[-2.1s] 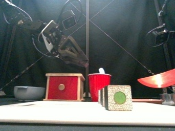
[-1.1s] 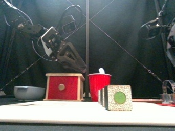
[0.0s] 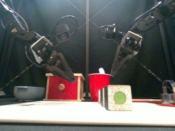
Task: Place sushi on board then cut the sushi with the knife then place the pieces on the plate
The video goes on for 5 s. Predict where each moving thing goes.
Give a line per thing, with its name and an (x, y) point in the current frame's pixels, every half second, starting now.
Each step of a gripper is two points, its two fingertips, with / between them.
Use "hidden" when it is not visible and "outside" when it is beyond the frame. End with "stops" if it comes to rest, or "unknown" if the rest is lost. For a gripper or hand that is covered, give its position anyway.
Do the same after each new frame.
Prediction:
sushi piece with red centre: (106, 97) (106, 97) (106, 97) (108, 92) (118, 82) hidden hidden hidden hidden hidden hidden
robot's left gripper: (70, 73)/(68, 69) (69, 75)/(67, 70) (68, 76)/(66, 72) (68, 77)/(65, 73) (67, 78)/(65, 74) (66, 78)/(64, 74) (66, 79)/(64, 75) (66, 79)/(64, 75) (66, 80)/(64, 76) (67, 79)/(65, 74) (67, 79)/(65, 75)
robot's right gripper: (114, 63)/(112, 69) (107, 75)/(106, 80) (104, 85)/(104, 88) (103, 87)/(103, 89) (117, 72)/(117, 76) (121, 75)/(122, 78) (120, 85)/(124, 87) (121, 87)/(126, 91) (119, 73)/(124, 77) (113, 43)/(113, 53) (118, 50)/(112, 60)

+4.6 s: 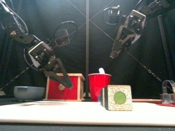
sushi piece with green centre: (109, 97) (109, 97) (109, 97) (108, 97) (109, 91) (122, 74) (132, 90) (134, 95) (136, 95) (137, 96) (137, 96)
robot's left gripper: (67, 78)/(65, 74) (67, 79)/(65, 75) (67, 79)/(65, 75) (66, 81)/(64, 77) (66, 81)/(64, 77) (67, 81)/(64, 77) (67, 81)/(65, 77) (67, 81)/(65, 77) (67, 81)/(65, 77) (66, 82)/(64, 79) (66, 82)/(64, 79)
robot's right gripper: (114, 42)/(112, 52) (117, 55)/(111, 64) (109, 72)/(106, 78) (107, 80)/(104, 84) (104, 79)/(103, 82) (118, 65)/(120, 69) (129, 84)/(132, 86) (130, 88)/(136, 91) (120, 60)/(121, 67) (115, 59)/(112, 68) (110, 69)/(107, 77)

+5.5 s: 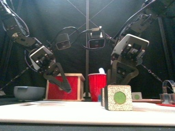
sushi piece with red centre: (111, 97) (121, 88) (131, 78) (142, 85) (147, 93) (151, 97) stops
sushi piece with green centre: (118, 98) (118, 98) (118, 98) (118, 98) (118, 98) (118, 98) (118, 98) (118, 98) (118, 98) (118, 97) (128, 93)
robot's right gripper: (111, 85)/(108, 90) (109, 70)/(110, 75) (126, 71)/(130, 74) (141, 81)/(146, 82) (146, 89)/(151, 91) (144, 92)/(152, 93) (126, 61)/(130, 68) (118, 51)/(113, 64) (113, 67)/(108, 78) (113, 78)/(109, 84) (121, 66)/(121, 69)

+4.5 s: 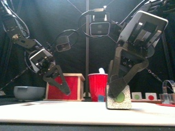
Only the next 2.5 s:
sushi piece with green centre: (118, 97) (128, 93) (138, 89) (144, 91) (145, 97) (145, 97)
robot's right gripper: (113, 78)/(109, 84) (122, 67)/(122, 69) (134, 78)/(137, 78) (140, 89)/(144, 89) (135, 88)/(142, 89) (125, 67)/(130, 71)

